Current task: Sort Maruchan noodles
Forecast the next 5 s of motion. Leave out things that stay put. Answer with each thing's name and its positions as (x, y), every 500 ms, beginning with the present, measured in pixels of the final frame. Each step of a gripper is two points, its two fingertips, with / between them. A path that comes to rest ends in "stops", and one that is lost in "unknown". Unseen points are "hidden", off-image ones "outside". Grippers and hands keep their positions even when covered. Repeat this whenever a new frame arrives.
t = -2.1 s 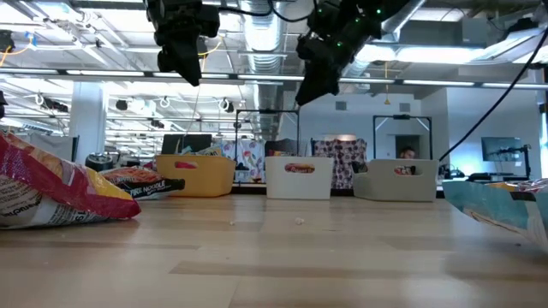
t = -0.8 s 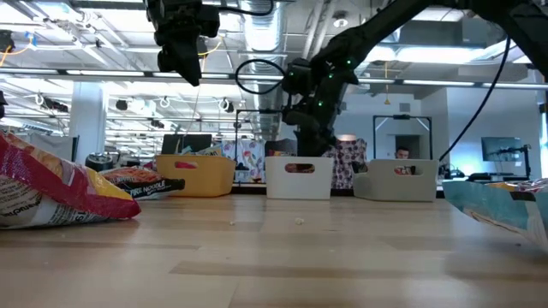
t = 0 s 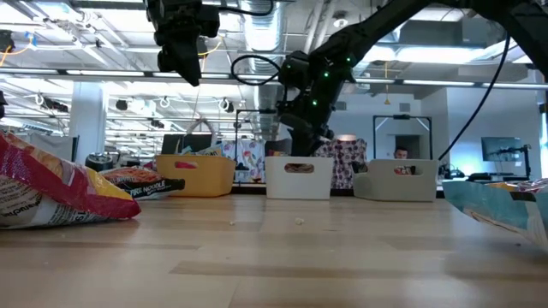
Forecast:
robot's left gripper: (198, 85)/(199, 79) (193, 86)/(194, 80) (160, 85)/(161, 77) (122, 74)/(120, 64) (97, 65)/(92, 55) (14, 29)/(4, 13) outside outside outside outside outside
robot's right gripper: (292, 165)/(297, 165) (292, 152)/(297, 152) (309, 135)/(312, 136) (353, 119)/(354, 122) (365, 105)/(361, 109) (376, 95)/(370, 100) stops

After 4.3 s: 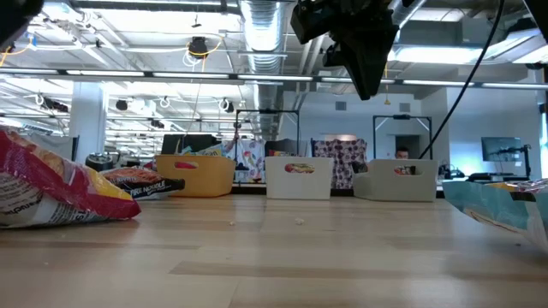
black Maruchan noodle packet: hidden hidden hidden hidden hidden (98, 72) (162, 72) (225, 73) (231, 72) (231, 73) (242, 70)
red and yellow noodle packet: (52, 181) (57, 182) (62, 182) (66, 184) (68, 185) stops
robot's left gripper: outside outside outside outside outside (109, 43)/(109, 43) (186, 50)/(186, 50) (222, 49)/(222, 49) (230, 50)/(230, 50) (229, 51)/(229, 51) (238, 50)/(238, 50)
robot's right gripper: (377, 95)/(370, 100) (377, 95)/(370, 100) (377, 95)/(370, 100) (377, 93)/(369, 99) (377, 37)/(372, 46) outside/(382, 7) (409, 29)/(406, 39) (414, 69)/(415, 80) (389, 78)/(392, 94) (345, 46)/(348, 67) (321, 40)/(330, 73)

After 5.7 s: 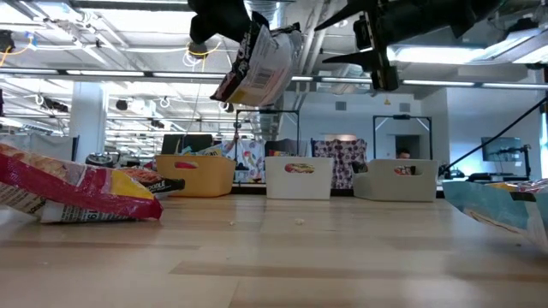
black Maruchan noodle packet: (261, 65) (269, 85) (278, 90) (287, 99) (293, 92) (291, 87) (285, 85) (282, 91) (291, 117) (304, 125) (335, 104)
robot's left gripper: (258, 45)/(258, 45) (267, 66)/(267, 66) (276, 70)/(276, 70) (285, 78)/(285, 78) (291, 72)/(291, 72) (299, 64)/(299, 64) (298, 64)/(298, 64) (297, 65)/(297, 65) (299, 66)/(299, 66) (299, 66)/(299, 66) (299, 68)/(301, 61)
robot's right gripper: (314, 27)/(322, 60) (314, 37)/(323, 68) (319, 49)/(330, 79) (320, 44)/(332, 76) (326, 56)/(341, 87) (321, 56)/(336, 86) (309, 71)/(315, 87) (313, 73)/(315, 78) (323, 86)/(325, 91) (334, 93)/(336, 98) (364, 73)/(366, 77)

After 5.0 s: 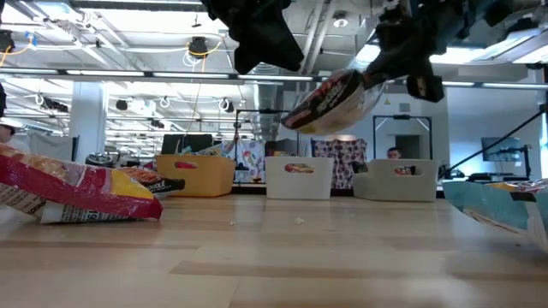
black Maruchan noodle packet: (335, 104) (362, 93) (370, 101) (390, 128) (394, 133) (396, 145) (396, 154) (396, 155) (395, 155) (395, 161) (394, 166)
robot's left gripper: (299, 68)/(301, 61) (293, 54)/(294, 40) (290, 40)/(289, 24) (287, 42)/(287, 26) (282, 46)/(282, 31) (282, 47)/(281, 32) (277, 51)/(276, 37) stops
robot's right gripper: (364, 73)/(366, 77) (387, 69)/(388, 72) (390, 83)/(391, 83) (402, 110)/(403, 110) (405, 109)/(404, 108) (399, 128)/(398, 127) (401, 143)/(401, 141) (410, 134)/(410, 129) (391, 106)/(396, 106) (396, 140)/(400, 140) (405, 163)/(410, 161)

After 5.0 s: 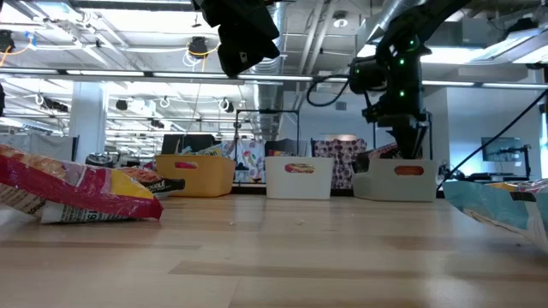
robot's left gripper: (276, 53)/(276, 38) (276, 53)/(275, 39) (275, 54)/(274, 40) (259, 56)/(259, 41) (183, 62)/(180, 51) (127, 57)/(119, 46) (138, 59)/(134, 48) (167, 43)/(163, 31) stops
robot's right gripper: (405, 163)/(410, 161) (403, 175)/(408, 173) (408, 167)/(413, 165) (410, 142)/(415, 141) (444, 126)/(447, 129) (497, 108)/(495, 113) outside outside outside outside outside

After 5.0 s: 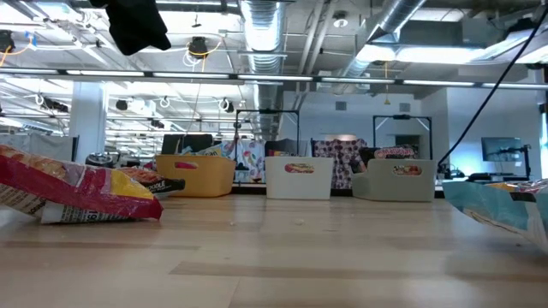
teal noodle packet: hidden hidden hidden hidden hidden (436, 89) (352, 31) (321, 22) (320, 27) (322, 26) (324, 25)
robot's left gripper: (169, 44)/(165, 32) (171, 47)/(168, 35) (170, 46)/(167, 35) (172, 48)/(170, 35) (186, 60)/(192, 42) (225, 24)/outside (240, 20)/outside (248, 7)/outside (270, 11)/outside (286, 24)/outside (295, 36)/(301, 13)
robot's right gripper: outside outside outside outside outside (439, 75)/(439, 75) (353, 15)/(353, 15) (325, 13)/(325, 13) (324, 18)/(324, 18) stops

